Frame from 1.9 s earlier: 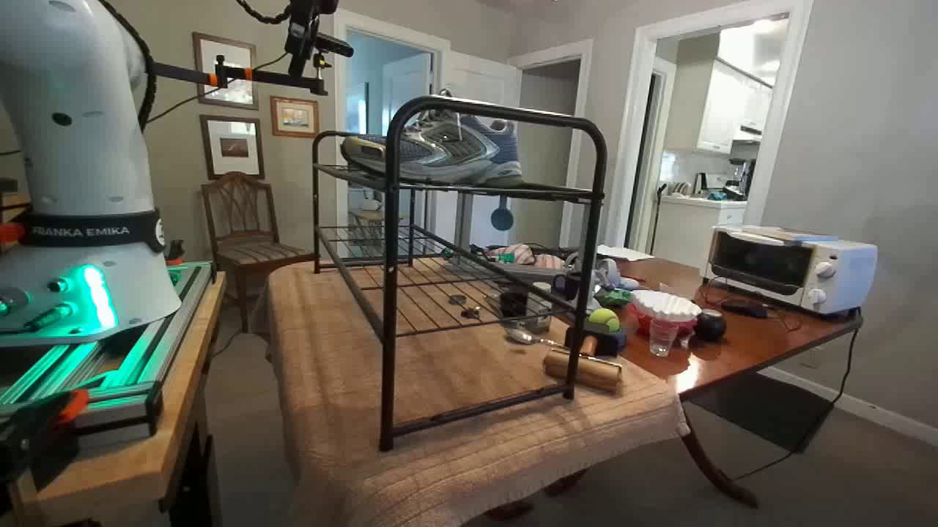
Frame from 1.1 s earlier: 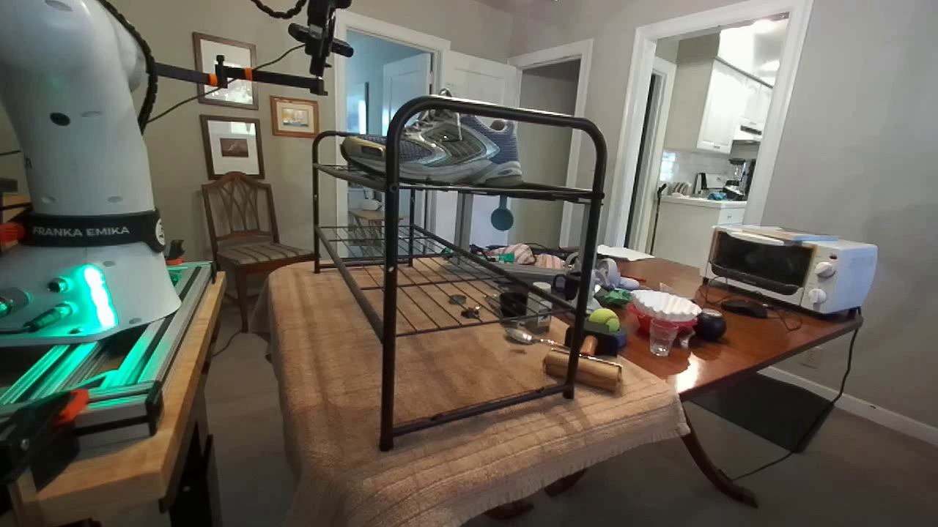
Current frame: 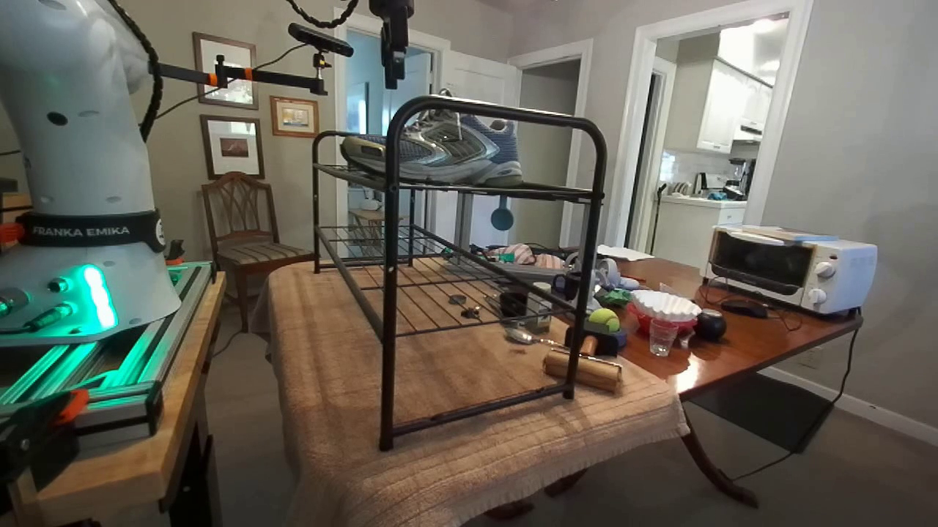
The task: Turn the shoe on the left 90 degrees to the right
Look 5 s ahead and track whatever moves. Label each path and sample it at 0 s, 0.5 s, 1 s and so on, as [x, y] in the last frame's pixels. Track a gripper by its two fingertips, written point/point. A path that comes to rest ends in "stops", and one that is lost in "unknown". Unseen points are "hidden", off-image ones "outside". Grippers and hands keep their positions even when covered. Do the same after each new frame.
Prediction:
gripper: [399, 80]/[392, 90] [403, 80]/[396, 89] [441, 92]/[427, 97] [457, 114]/[438, 114] [458, 120]/[437, 118] [458, 122]/[436, 120] [458, 122]/[436, 120] [458, 123]/[436, 121] [458, 124]/[437, 121] [461, 127]/[440, 123] [463, 133]/[442, 128]

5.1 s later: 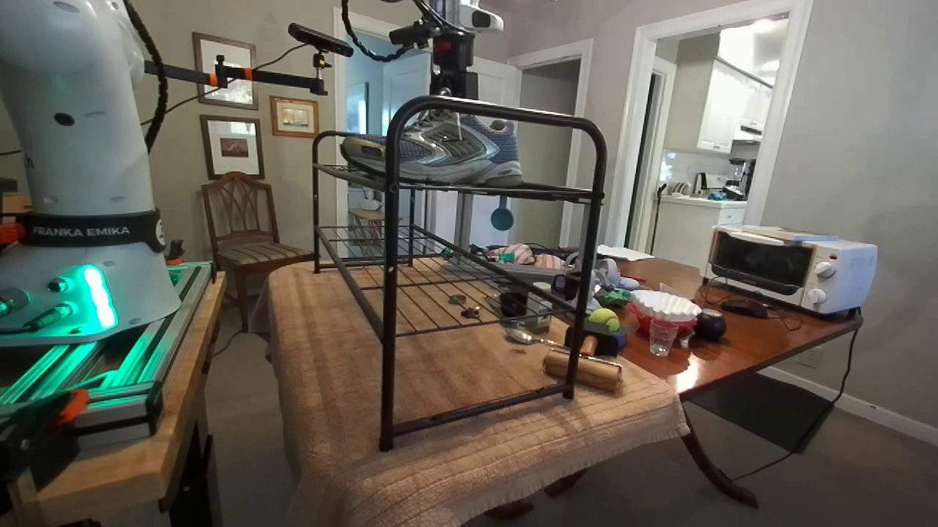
grey and blue running shoe: [444, 143] [444, 143] [444, 143] [444, 143] [445, 143] [442, 141] [434, 137] [428, 137] stops
gripper: [463, 133]/[443, 128] [463, 132]/[444, 131] [464, 134]/[445, 132] [463, 147]/[448, 143] [459, 144]/[452, 142] [456, 142]/[451, 141] [440, 133]/[434, 132] [433, 126]/[425, 125] [423, 128]/[415, 125] [426, 129]/[417, 127] [433, 129]/[413, 124]

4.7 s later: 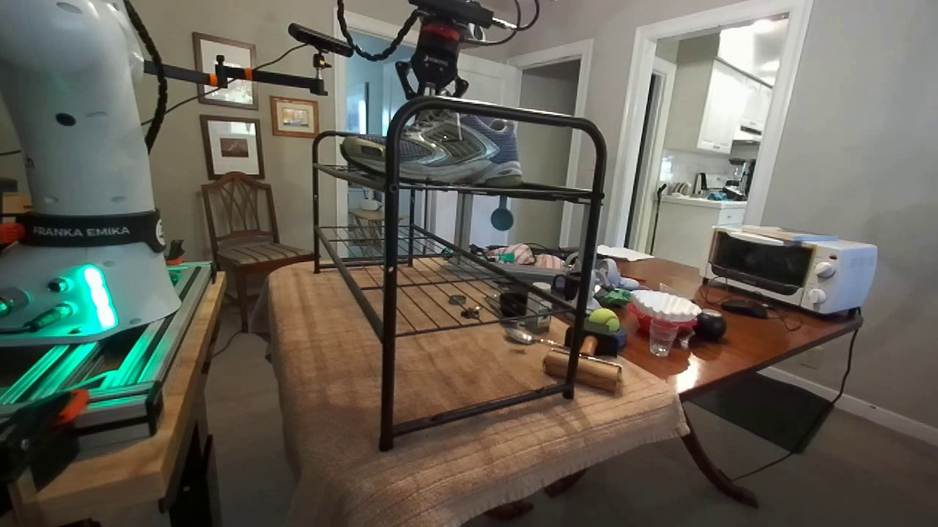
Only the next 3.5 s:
gripper: [427, 129]/[418, 126] [442, 126]/[409, 118] [446, 105]/[402, 101] [436, 90]/[402, 94] [422, 79]/[403, 90] [407, 62]/[408, 82] [400, 49]/[409, 73] [424, 49]/[419, 69]

